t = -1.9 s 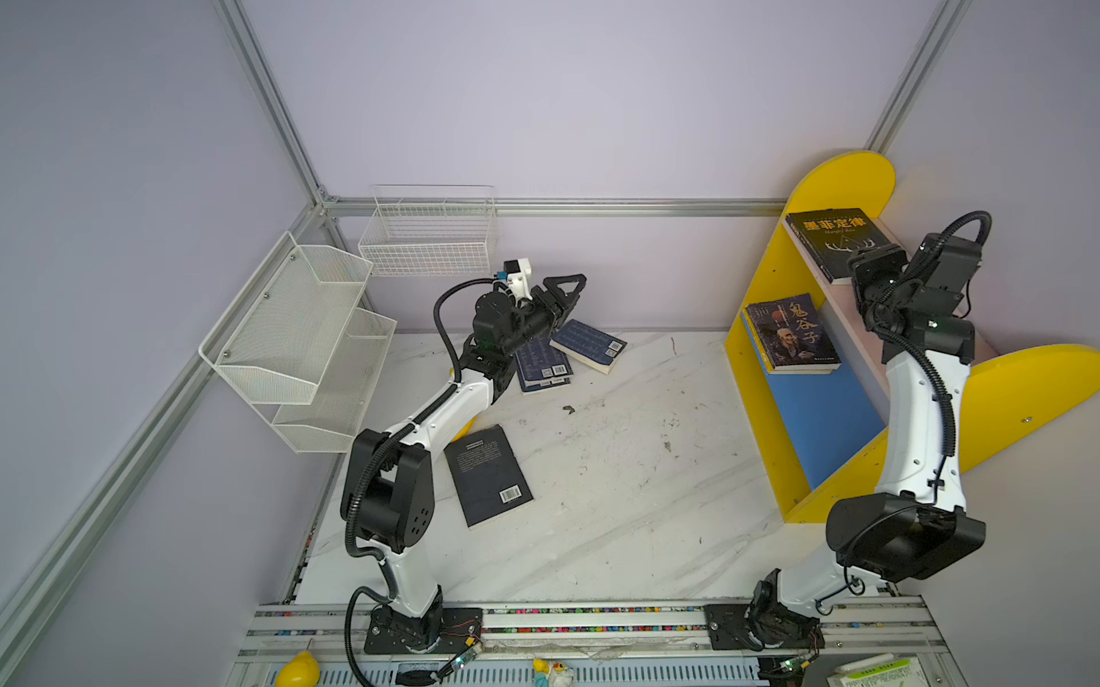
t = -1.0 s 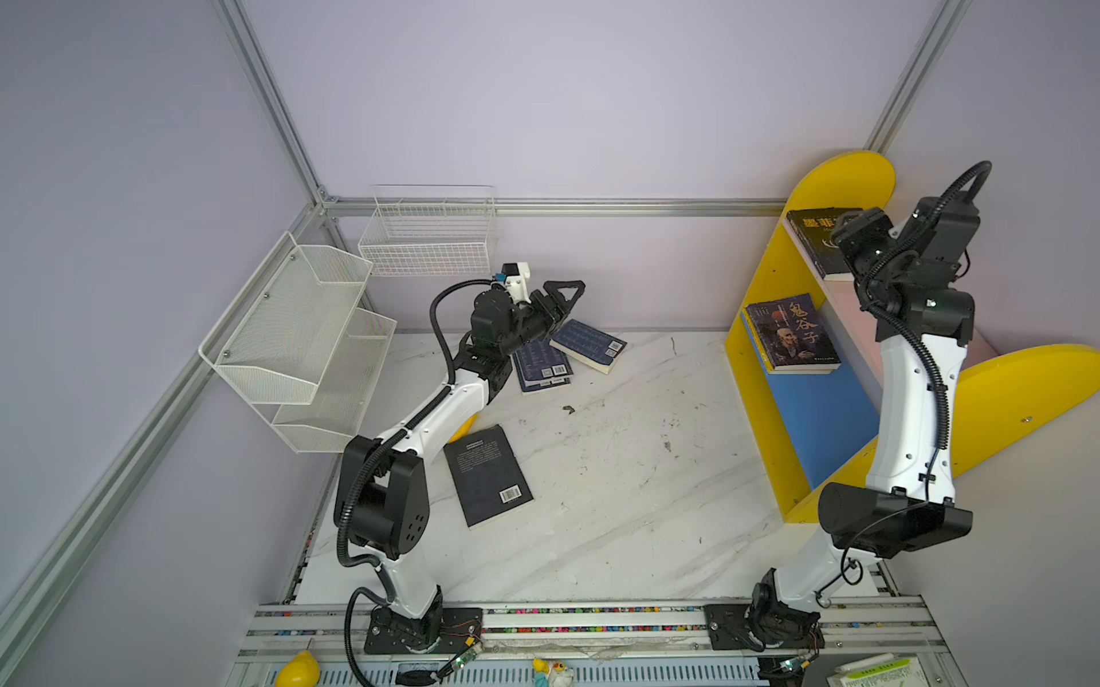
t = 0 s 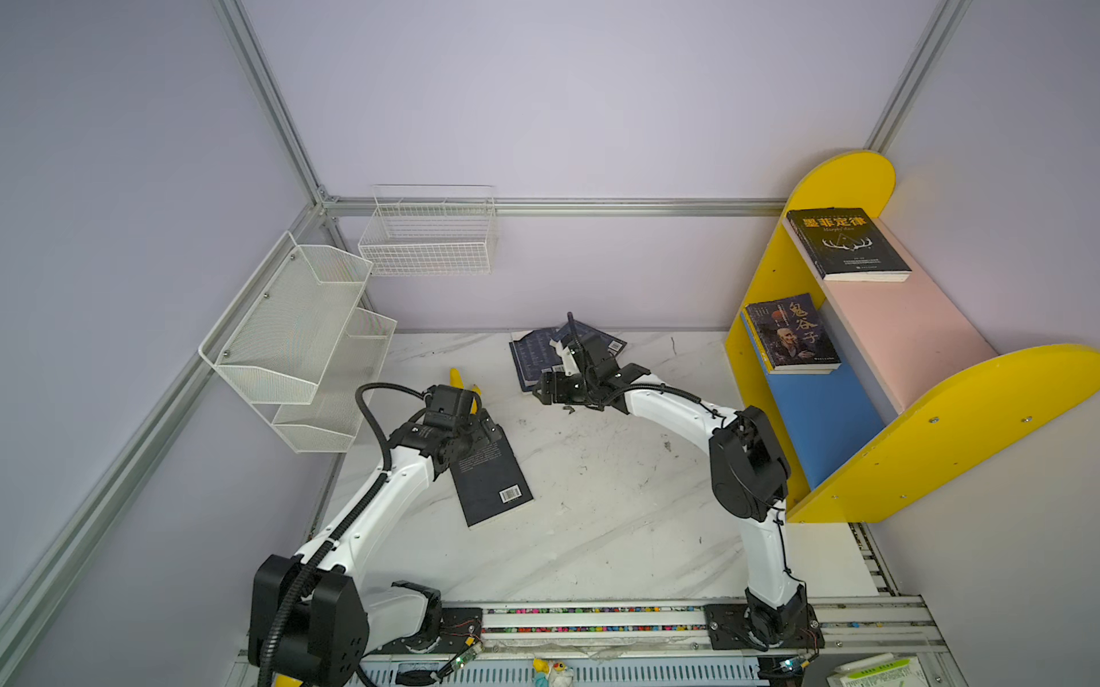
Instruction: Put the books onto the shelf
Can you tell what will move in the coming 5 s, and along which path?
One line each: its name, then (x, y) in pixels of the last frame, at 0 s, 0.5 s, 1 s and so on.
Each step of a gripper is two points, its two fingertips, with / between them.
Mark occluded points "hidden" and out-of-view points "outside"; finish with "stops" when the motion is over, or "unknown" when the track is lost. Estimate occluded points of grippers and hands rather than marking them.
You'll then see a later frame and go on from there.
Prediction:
black book with wolf cover: (488, 474) (488, 474) (493, 469) (522, 445) (530, 425) (559, 385) (574, 360) (570, 369) (566, 374) (561, 363) (561, 317)
robot's left gripper: (450, 453)/(490, 429) (442, 511)/(479, 482) (470, 496)/(503, 470) (499, 469)/(527, 448) (516, 449)/(537, 427) (517, 435)/(538, 410) (520, 355)/(537, 327) (525, 359)/(538, 328) (532, 363)/(539, 348) (534, 350)/(536, 347) (533, 304)/(536, 301)
robot's right gripper: (534, 391)/(561, 392) (506, 430)/(529, 427) (490, 452)/(509, 444) (533, 431)/(546, 436) (532, 419)/(540, 423) (558, 399)/(564, 399) (589, 355)/(595, 352) (582, 379)/(586, 374) (568, 386)/(571, 382) (553, 399)/(572, 379) (590, 339)/(620, 338)

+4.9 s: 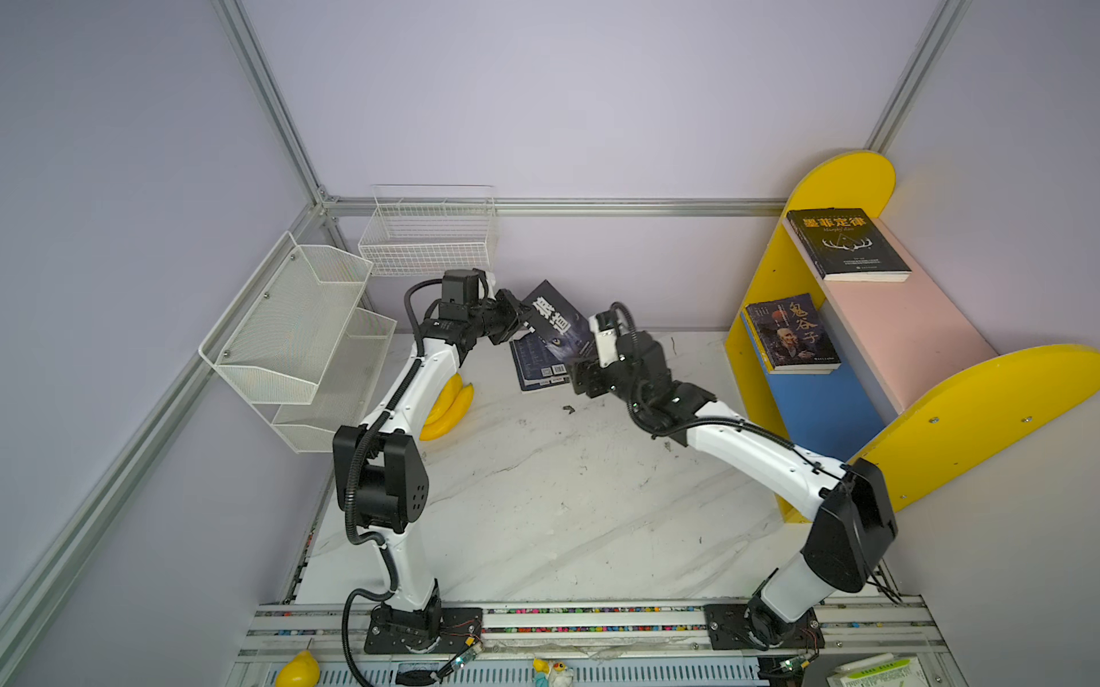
black book with wolf cover: (557, 326) (579, 280) (595, 264) (601, 268) (634, 251) (774, 180) (889, 197) (865, 218) (855, 227) stops
robot's left gripper: (532, 312)/(535, 308) (543, 267)/(544, 264) (552, 251)/(553, 247) (552, 259)/(552, 256) (529, 266)/(540, 241) (509, 272)/(527, 249) (567, 299)/(597, 294) (567, 297)/(597, 293) (567, 308)/(596, 303) stops
robot's right gripper: (566, 362)/(599, 352) (586, 338)/(598, 355) (608, 311)/(605, 322) (609, 308)/(608, 311) (629, 285)/(631, 289) (773, 201)/(776, 207) (870, 228)/(870, 235) (845, 242)/(845, 250) (857, 245)/(856, 252) (849, 246)/(848, 253) (845, 243)/(845, 251)

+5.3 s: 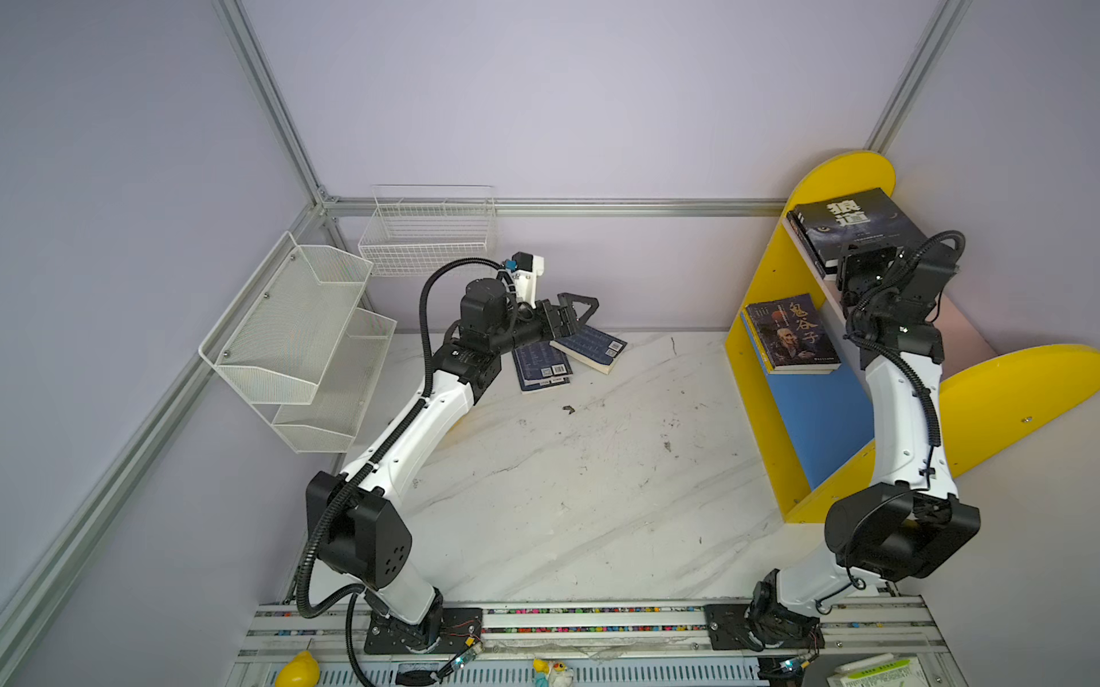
robot's left gripper: (568, 309)/(596, 302) (568, 309)/(596, 302) (568, 309)/(596, 302) (564, 315)/(591, 306) (557, 317)/(580, 307) (553, 316)/(575, 306) (549, 315)/(571, 305) (549, 316)/(571, 305) (549, 316)/(571, 305) (547, 317)/(569, 306) (541, 318)/(562, 306)
robot's right gripper: (848, 242)/(848, 250) (845, 239)/(844, 247) (844, 231)/(843, 254) (849, 222)/(852, 262) (843, 222)/(850, 267) (841, 234)/(852, 282) (843, 239)/(855, 284) (846, 240)/(857, 280) (842, 237)/(852, 275) (832, 236)/(843, 275) (826, 236)/(839, 274)

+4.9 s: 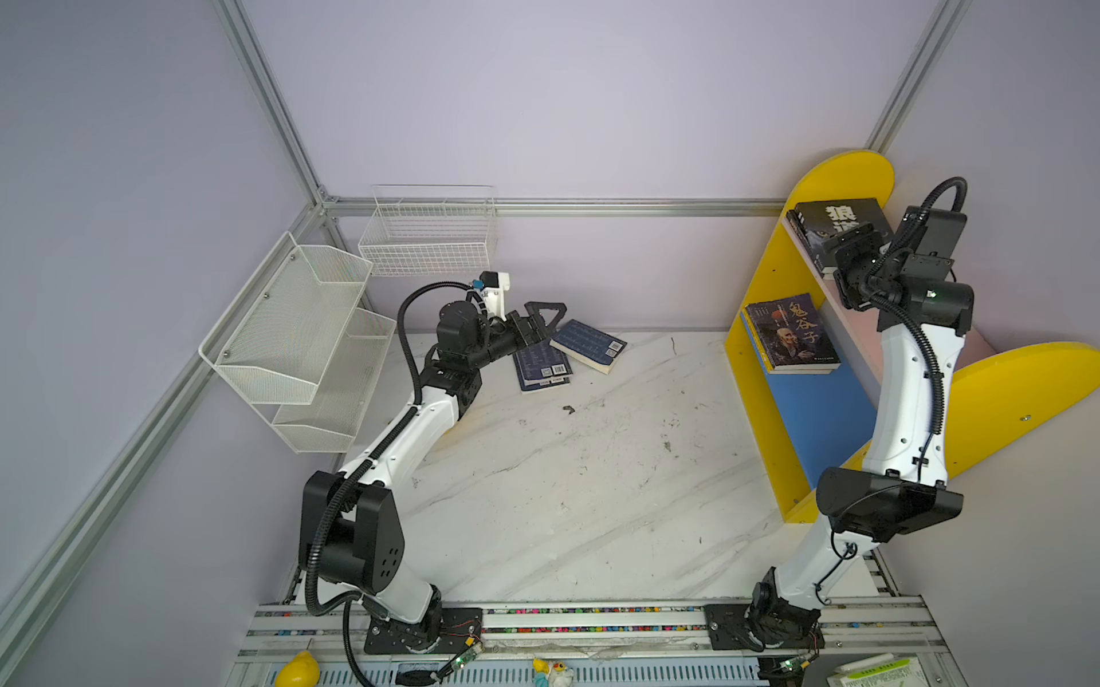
blue book with yellow label: (588, 345) (588, 345) (588, 345) (588, 345) (588, 345) (575, 346) (547, 347) (551, 348) (563, 361) (570, 401) (569, 410)
thin dark blue book: (541, 356) (541, 356) (541, 356) (541, 356) (541, 356) (543, 356) (543, 356) (545, 358) (553, 369) (559, 409) (560, 419)
thin dark blue book: (540, 362) (540, 362) (540, 362) (540, 362) (540, 362) (540, 362) (540, 362) (542, 365) (553, 376) (559, 418) (560, 428)
robot's left gripper: (542, 319)/(564, 307) (538, 322)/(560, 309) (532, 364)/(558, 346) (522, 391)/(550, 372) (510, 387)/(537, 368) (509, 380)/(534, 359) (515, 372)/(539, 352) (520, 369)/(539, 352) (530, 375)/(537, 368) (531, 443)/(546, 434) (525, 436)/(549, 425)
robot's right gripper: (825, 236)/(838, 274) (786, 209)/(809, 239) (641, 229)/(685, 239) (600, 320)/(635, 322) (618, 316)/(645, 323) (594, 336)/(614, 342) (549, 369)/(569, 372) (558, 357)/(576, 364) (564, 375)/(574, 378) (582, 440)/(598, 441) (578, 421)/(602, 423)

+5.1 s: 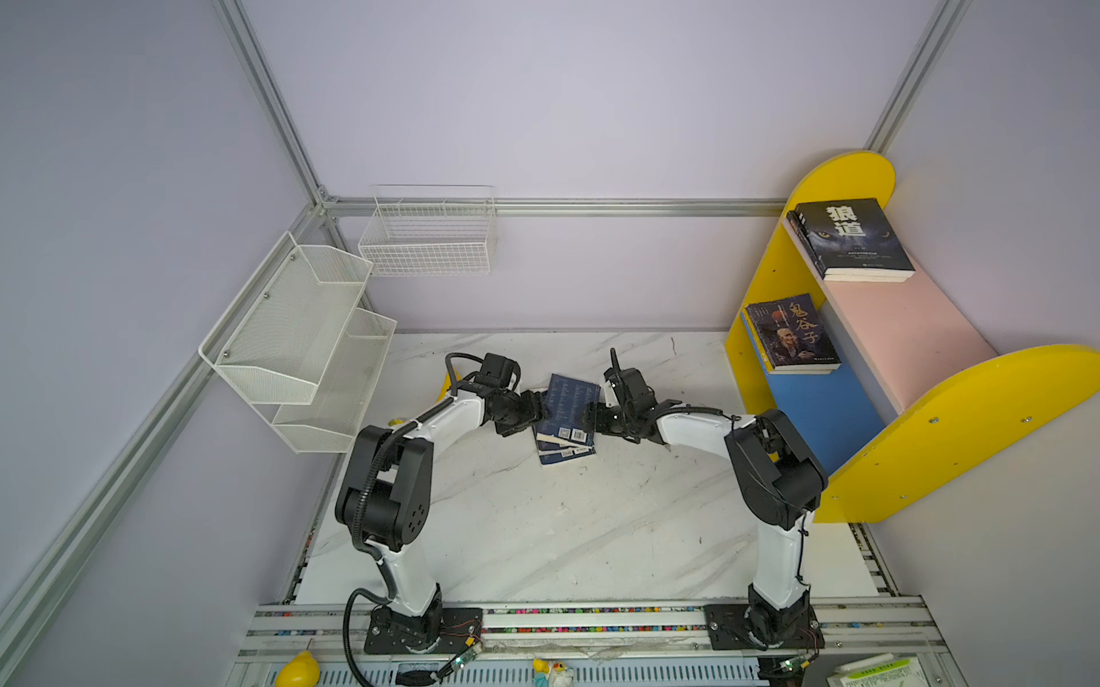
blue book with yellow label: (569, 410) (569, 410) (573, 405) (579, 389) (589, 362) (592, 355) (584, 372) (577, 381) (573, 356) (571, 317) (582, 300)
robot's left gripper: (528, 426)/(552, 415) (536, 417)/(559, 408) (546, 413)/(565, 403) (555, 411)/(573, 398) (551, 377)/(571, 359) (553, 353)/(569, 329) (563, 366)/(579, 343) (570, 374)/(572, 372) (564, 350)/(565, 348) (563, 305)/(564, 303) (569, 293)/(569, 291)
robot's right gripper: (577, 419)/(599, 422) (576, 417)/(596, 421) (580, 415)/(591, 418) (581, 396)/(586, 398) (601, 353)/(606, 354) (597, 374)/(602, 372) (582, 388)/(586, 385) (571, 395)/(575, 391) (566, 396)/(598, 386) (602, 363)/(616, 378) (603, 340)/(604, 354)

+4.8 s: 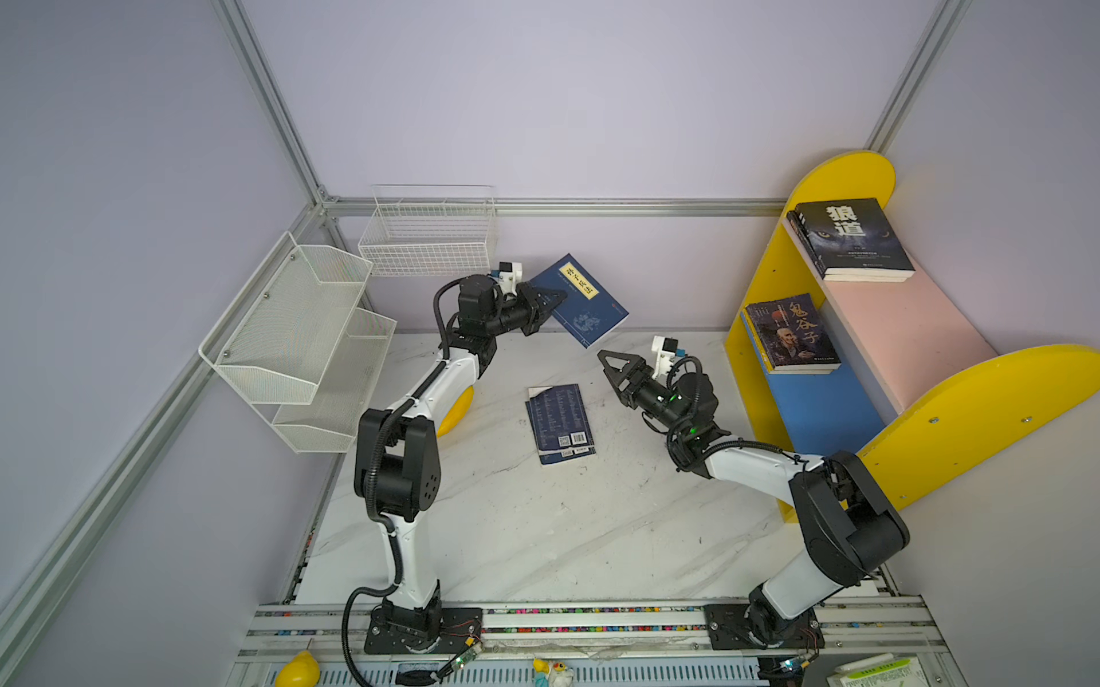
blue book with yellow label: (577, 301) (588, 299) (589, 302) (604, 305) (678, 245) (803, 196) (850, 208) (855, 215) (855, 218) (854, 221) (855, 228)
robot's left gripper: (565, 297)/(566, 294) (574, 296)/(574, 293) (578, 297)/(579, 295) (580, 304)/(583, 292) (543, 297)/(546, 278) (546, 307)/(549, 289) (547, 306)/(549, 288) (548, 308)/(548, 290) (549, 310)/(550, 292) (554, 312)/(555, 294) (561, 314)/(562, 296)
robot's right gripper: (600, 354)/(605, 369) (606, 334)/(605, 347) (614, 329)/(613, 336) (617, 332)/(616, 334) (689, 270)/(690, 273) (816, 204)/(817, 208) (868, 230)/(868, 235) (865, 230)/(866, 235) (866, 234)/(866, 239) (872, 228)/(872, 244) (882, 228)/(884, 254)

